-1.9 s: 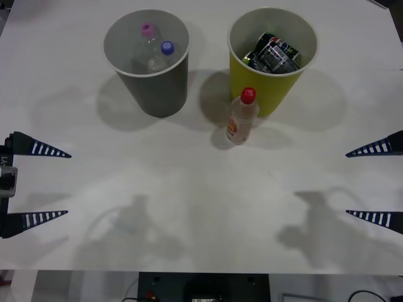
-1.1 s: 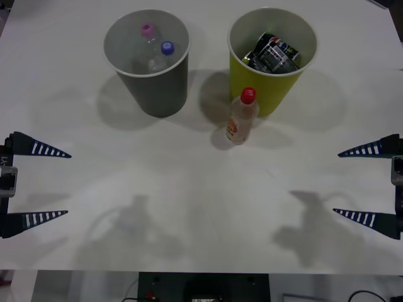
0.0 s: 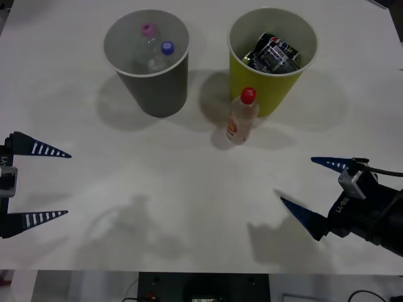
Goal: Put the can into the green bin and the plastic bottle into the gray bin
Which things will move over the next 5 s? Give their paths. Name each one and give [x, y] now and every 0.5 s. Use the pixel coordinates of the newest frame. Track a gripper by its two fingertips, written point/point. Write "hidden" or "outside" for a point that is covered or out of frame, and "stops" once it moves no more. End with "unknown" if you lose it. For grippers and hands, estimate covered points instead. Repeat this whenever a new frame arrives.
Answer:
clear plastic bottle with red cap: [242, 118] [242, 118] [242, 118] [242, 118] [242, 118] [242, 118] [242, 118] [242, 119] [242, 119] [241, 123] [239, 129]
robot's right gripper: [285, 197]/[312, 161] [264, 188]/[299, 163] [253, 176]/[288, 157] [245, 161]/[281, 146] [237, 149]/[273, 136] [230, 140]/[266, 129] [225, 129]/[261, 119] [221, 122]/[257, 114] [226, 118]/[249, 112] [235, 115]/[241, 114] [229, 122]/[235, 119]

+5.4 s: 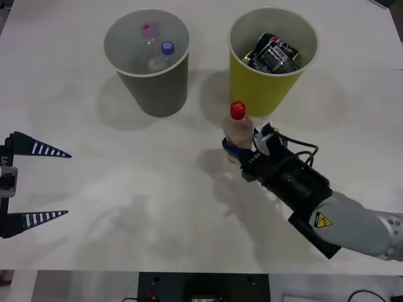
clear plastic bottle with red cap: [238, 134] [249, 140] [264, 144] [278, 138] [274, 112] [257, 72] [219, 36] [180, 12] [154, 5] [141, 9] [142, 35]
robot's right gripper: [228, 134]/[233, 130] [237, 144]/[241, 139] [253, 149]/[257, 143] [271, 148]/[275, 142] [264, 125]/[268, 120] [244, 84]/[248, 79] [206, 42]/[212, 37] [163, 11]/[170, 7] outside [126, 6]/[132, 2] [114, 16]/outside

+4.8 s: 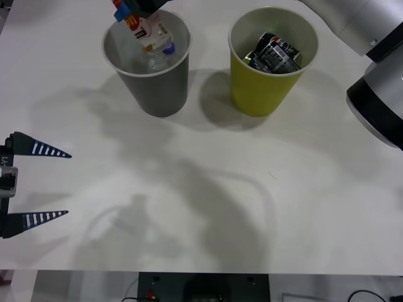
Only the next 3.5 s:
clear plastic bottle with red cap: [137, 14] [150, 68] [155, 71] [159, 72] stops
robot's right gripper: [120, 10]/[133, 0] [119, 16]/outside [157, 14]/outside [204, 30]/outside [257, 86]/[272, 45] [301, 140]/[308, 90] [333, 178]/[335, 125] [349, 200]/[347, 147]

